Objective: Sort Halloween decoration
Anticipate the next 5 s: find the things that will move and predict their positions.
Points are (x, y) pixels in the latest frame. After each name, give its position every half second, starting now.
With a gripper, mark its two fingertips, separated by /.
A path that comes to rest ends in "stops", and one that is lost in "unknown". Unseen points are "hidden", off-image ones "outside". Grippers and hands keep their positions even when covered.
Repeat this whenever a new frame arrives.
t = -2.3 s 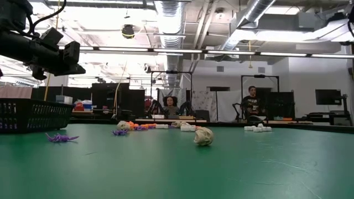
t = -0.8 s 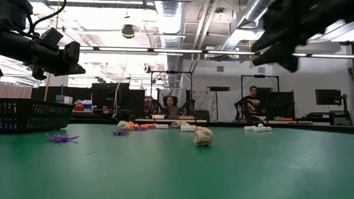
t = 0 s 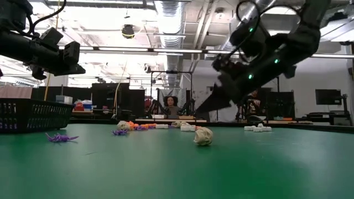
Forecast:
small orange toy: (197, 128) (197, 128) hidden hidden hidden hidden (274, 53) hidden hidden hidden hidden
robot's right gripper: (196, 112)/(200, 112) (188, 132)/(193, 130) (196, 140)/(200, 138) (202, 146)/(206, 144) (202, 138)/(203, 137) (211, 104)/(212, 105) (272, 48)/(270, 54) outside outside outside outside

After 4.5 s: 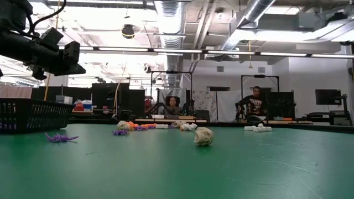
beige toy skull: (204, 137) (204, 137) (204, 137) (204, 137) (204, 137) (204, 137) (203, 136) (213, 137) (218, 136) (216, 119) hidden
robot's right gripper: outside outside outside (225, 53)/(215, 63) (208, 124)/(192, 119) (204, 126)/(187, 121) (213, 154)/(192, 148) (207, 154)/(200, 151) (202, 150)/(201, 150) (195, 124)/(195, 124) (308, 89)/(307, 89)

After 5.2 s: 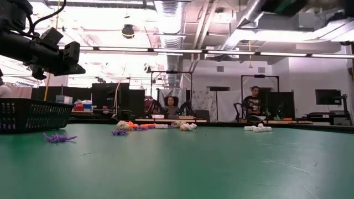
robot's right gripper: outside outside outside outside outside outside (231, 49)/(235, 48) (189, 86)/(197, 87) (176, 117)/(184, 115) (177, 125)/(185, 123) (180, 130)/(187, 130)

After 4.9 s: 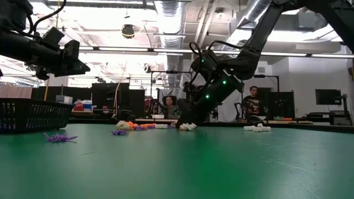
beige toy skull: hidden (110, 122) (78, 121) stops
robot's left gripper: (85, 72)/(89, 70) (85, 72)/(89, 70) (85, 72)/(89, 70) (86, 72)/(90, 71) (88, 72)/(92, 70) (91, 72)/(94, 69) (91, 72)/(94, 69) (94, 73)/(96, 69) (97, 79)/(100, 75) (102, 83)/(106, 82) (90, 100)/(92, 100)
robot's right gripper: (178, 130)/(187, 128) (181, 131)/(185, 130) (178, 127)/(182, 127) (148, 97)/(152, 98) (109, 41)/(113, 44) (196, 47)/(195, 56) outside outside outside outside outside

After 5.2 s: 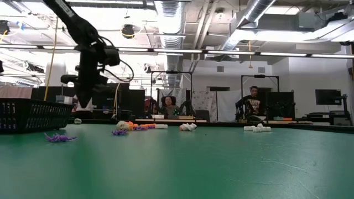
robot's left gripper: (84, 109)/(84, 109) (92, 103)/(92, 103) (110, 93)/(110, 93) (86, 89)/(86, 89) (80, 103)/(80, 103) (79, 97)/(79, 97) (78, 106)/(78, 106) (74, 110)/(74, 110) (68, 115)/(68, 115) (71, 117)/(71, 117) (79, 108)/(79, 108)

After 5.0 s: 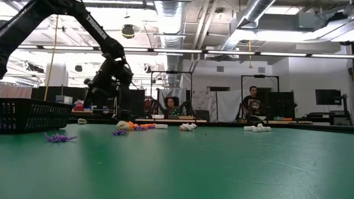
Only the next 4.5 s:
robot's left gripper: (79, 108)/(79, 108) (78, 112)/(78, 112) (80, 113)/(80, 113) (80, 114)/(80, 114) (80, 114)/(80, 114) (84, 115)/(84, 115) (91, 113)/(91, 113) (111, 90)/(111, 90) (99, 103)/(99, 103) (85, 95)/(85, 95)

